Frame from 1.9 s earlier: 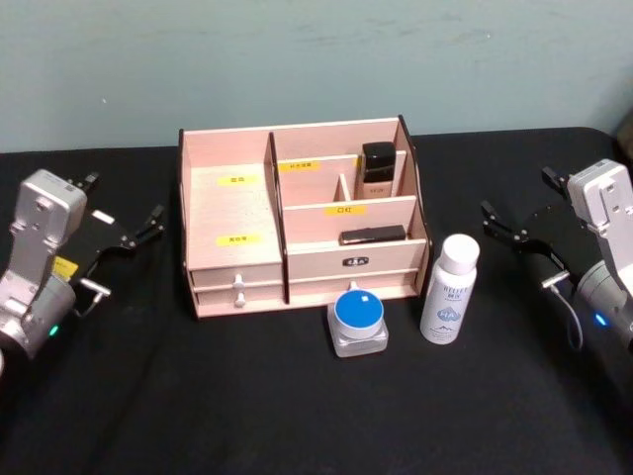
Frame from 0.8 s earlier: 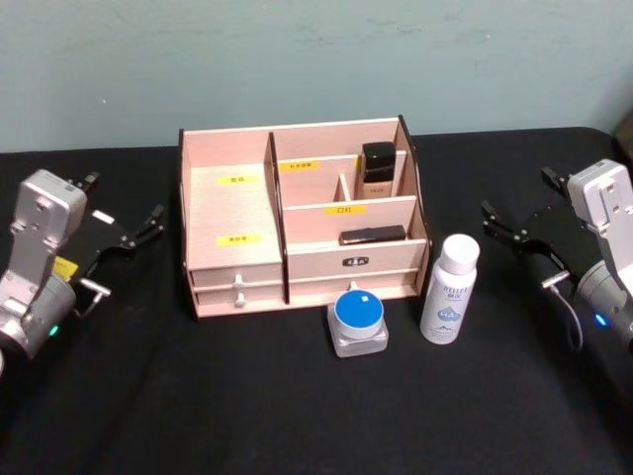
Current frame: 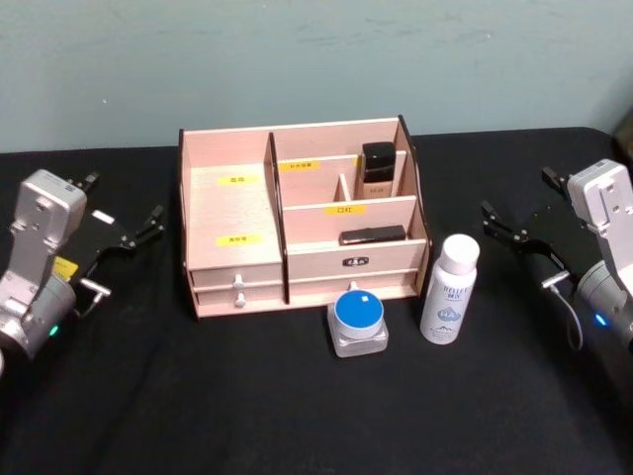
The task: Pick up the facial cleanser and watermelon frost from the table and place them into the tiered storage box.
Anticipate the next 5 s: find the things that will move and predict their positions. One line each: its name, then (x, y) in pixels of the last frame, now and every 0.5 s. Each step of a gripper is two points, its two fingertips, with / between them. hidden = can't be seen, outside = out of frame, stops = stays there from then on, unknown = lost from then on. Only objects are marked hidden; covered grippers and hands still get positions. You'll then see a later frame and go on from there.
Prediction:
robot's right gripper: (489, 207)/(546, 174) (489, 207)/(546, 174) (503, 191)/(561, 158) (514, 204)/(575, 167) (488, 263)/(544, 218) (460, 300)/(511, 256) (450, 304)/(499, 263) (434, 295)/(482, 258) (424, 284)/(471, 248) (418, 281)/(465, 248) (421, 279)/(462, 250)

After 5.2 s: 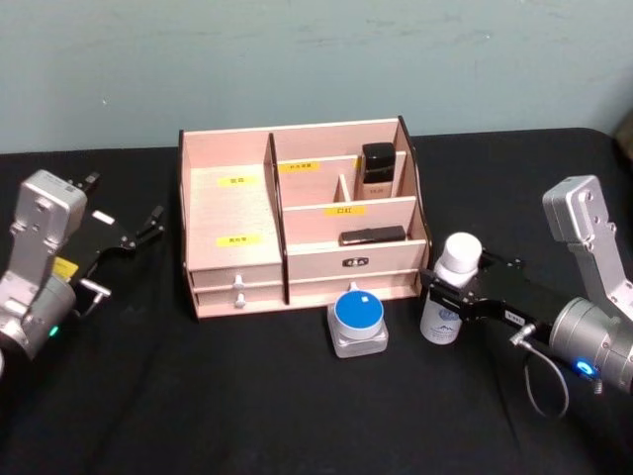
white bottle: (450, 289) (450, 289) (453, 278) (443, 245) (419, 205) (377, 163) (346, 141) (332, 140) (318, 140) (316, 150) (316, 162)
robot's right gripper: (426, 275)/(457, 253) (428, 274)/(456, 254) (430, 265)/(458, 244) (424, 236)/(453, 211) (393, 194)/(422, 166) (348, 146)/(377, 118) (314, 131)/(341, 105) (297, 127)/(325, 101) (290, 128)/(316, 103) (287, 135)/(314, 110) (291, 152)/(317, 128)

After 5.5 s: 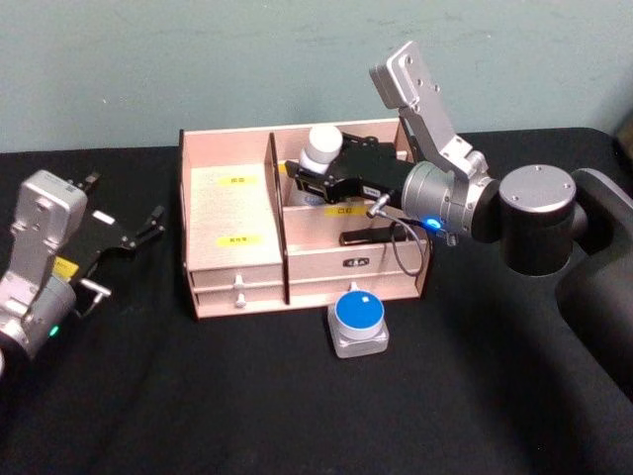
robot's right gripper: (293, 168)/(318, 144) (294, 175)/(318, 152) (295, 178)/(319, 155) (290, 182)/(328, 145) (300, 171)/(341, 130) (333, 224)/(375, 180) (363, 299)/(406, 253) (364, 343)/(407, 298) (353, 345)/(394, 301) (341, 342)/(382, 297) (345, 339)/(386, 295)

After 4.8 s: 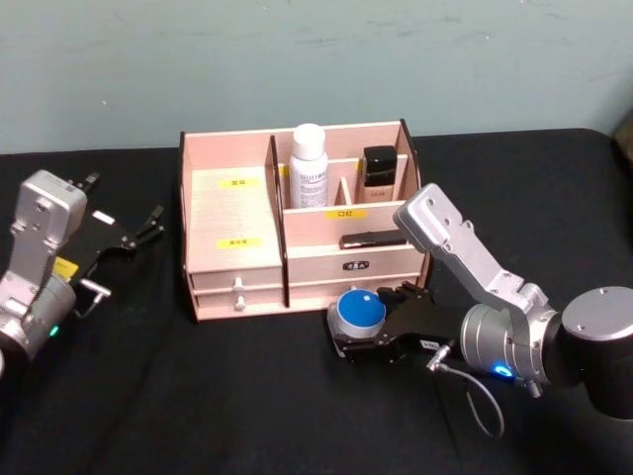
clear jar with blue lid: (358, 325) (356, 324) (355, 325) (355, 325) (355, 325) (355, 325) (352, 325) (348, 325) (334, 321) (291, 300) (263, 264)
robot's right gripper: (343, 341)/(384, 296) (343, 338)/(383, 293) (344, 334)/(384, 289) (343, 334)/(383, 290) (339, 336)/(378, 292) (338, 337)/(377, 293) (343, 330)/(371, 299) (343, 330)/(371, 299) (329, 325)/(356, 292) (282, 310)/(309, 271) (249, 268)/(276, 230)

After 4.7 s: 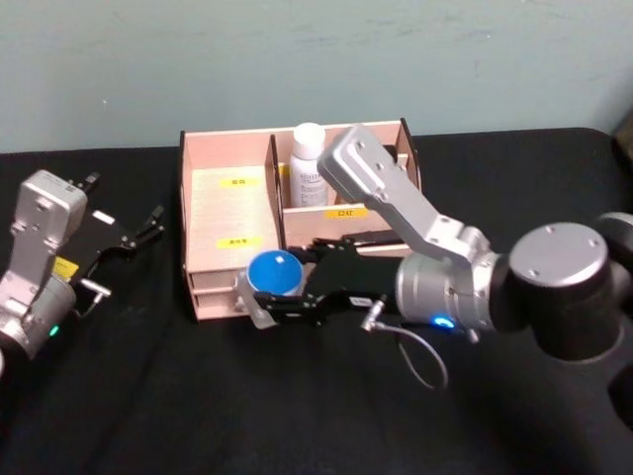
clear jar with blue lid: (271, 289) (257, 247) (254, 228) (247, 221) (241, 215) stops
robot's right gripper: (264, 295)/(291, 256) (249, 251)/(277, 215) (246, 228)/(274, 195) (236, 224)/(265, 191) (231, 218)/(259, 186) (230, 218)/(259, 186) (228, 222)/(263, 183) (227, 207)/(268, 160) (275, 157)/(329, 109) (408, 120)/(475, 86) (484, 125)/(551, 99)

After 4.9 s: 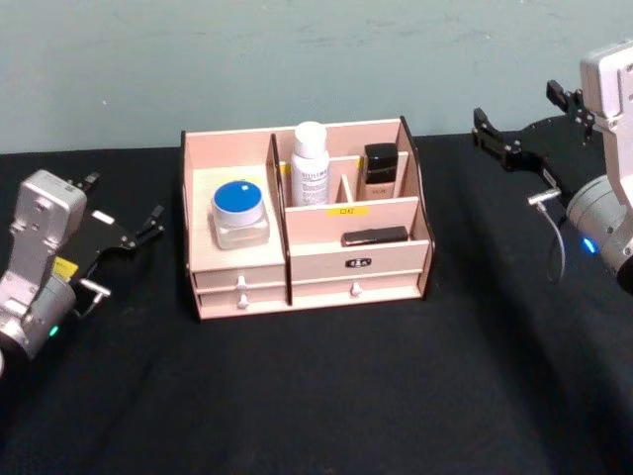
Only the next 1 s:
robot's right gripper: (482, 117)/(550, 91) (477, 154)/(540, 129) (478, 152)/(541, 126)

